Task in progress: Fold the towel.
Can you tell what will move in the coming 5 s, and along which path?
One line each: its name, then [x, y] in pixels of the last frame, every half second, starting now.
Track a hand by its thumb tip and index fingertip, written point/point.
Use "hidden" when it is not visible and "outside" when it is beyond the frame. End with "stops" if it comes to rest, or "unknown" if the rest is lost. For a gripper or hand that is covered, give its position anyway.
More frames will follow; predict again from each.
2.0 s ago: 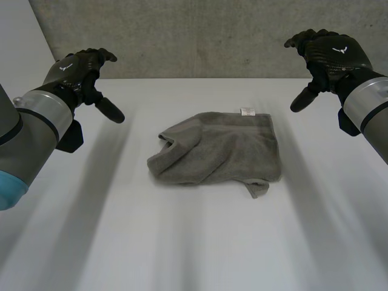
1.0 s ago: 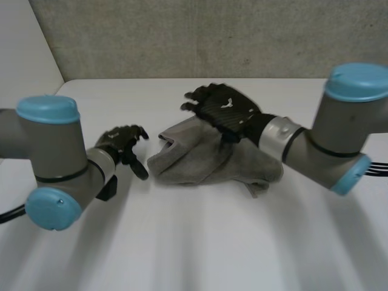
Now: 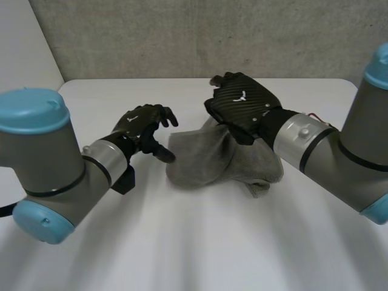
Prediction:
gray towel: [226, 155] [230, 156] [233, 158] [231, 160] [230, 162] [219, 162] [195, 65] [208, 143] [210, 175] [209, 177] [209, 178]
left hand: [172, 159]/[176, 124] [188, 191]/[203, 141] [194, 197]/[213, 150] [179, 196]/[195, 159] [181, 191]/[192, 166] [171, 176]/[180, 156] outside [150, 190]/[162, 162] [137, 213]/[158, 164] [130, 222]/[161, 175] [127, 226]/[167, 189]
right hand: [227, 127]/[210, 110] [252, 149]/[236, 133] [263, 150]/[249, 135] [269, 146]/[256, 133] [269, 148]/[258, 140] [258, 164]/[243, 154] outside [236, 161]/[224, 147] [251, 189]/[218, 150] [257, 197]/[227, 167] [259, 198]/[240, 186]

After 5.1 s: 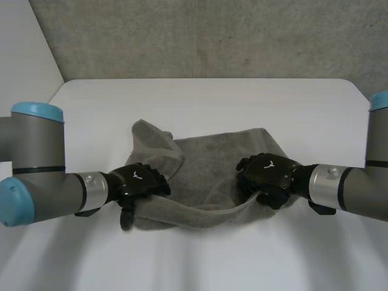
gray towel: [209, 178] [208, 180] [206, 177] [202, 177] [197, 177] [192, 180] [187, 186] [185, 188] [185, 187] [184, 182] [189, 178]
left hand: [126, 227]/[168, 192] [104, 232]/[145, 188] [106, 200]/[127, 174] [101, 202]/[118, 174] [92, 214]/[112, 179] [89, 223]/[109, 187] [90, 230]/[108, 197] [103, 241]/[121, 206] [125, 263]/[147, 226] [114, 239]/[129, 210] [105, 219]/[117, 199]
right hand: [259, 198]/[242, 190] [288, 196]/[272, 182] [295, 197]/[280, 181] [301, 194]/[285, 179] [307, 191]/[291, 177] [308, 192]/[292, 179] [306, 195]/[291, 183] [305, 197]/[290, 184] [304, 198]/[289, 186] stops

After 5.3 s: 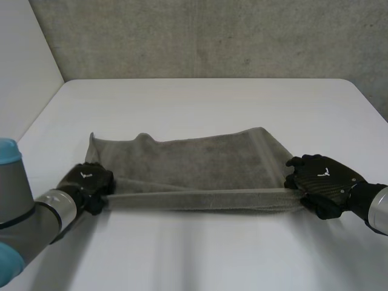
gray towel: [191, 175] [195, 178] [197, 183] [197, 182] [198, 185] [196, 182] [190, 164] [187, 164] stops
left hand: [100, 207]/[110, 192] [90, 210]/[102, 195] [96, 203]/[108, 188] [96, 203]/[108, 187] [88, 208]/[99, 195] [81, 204]/[92, 190] [67, 165]/[78, 151] [72, 158]/[83, 145] [85, 156]/[94, 143] [90, 158]/[101, 128] [86, 185]/[101, 138]
right hand: [302, 201]/[289, 186] [317, 208]/[301, 192] [296, 201]/[280, 188] [301, 197]/[287, 184] [312, 204]/[297, 189] [326, 192]/[312, 178] [338, 141]/[325, 127] [309, 128]/[296, 116] [283, 130]/[269, 116] [285, 124]/[267, 95] [306, 146]/[281, 106]

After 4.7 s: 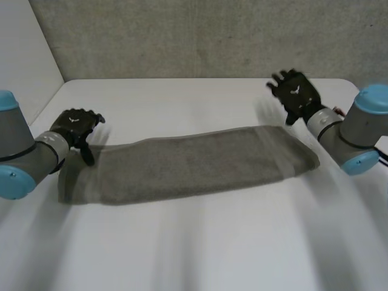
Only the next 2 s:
gray towel: [188, 166] [188, 166] [189, 167] [204, 169] [250, 176]
left hand: [91, 162]/[103, 121] [82, 201]/[99, 150] [80, 213]/[95, 167] [81, 218]/[95, 173] [82, 217]/[96, 170]
right hand: [289, 122]/[268, 84] [317, 161]/[289, 121] [313, 167]/[297, 148] [332, 165]/[321, 153] [365, 143]/[355, 129]

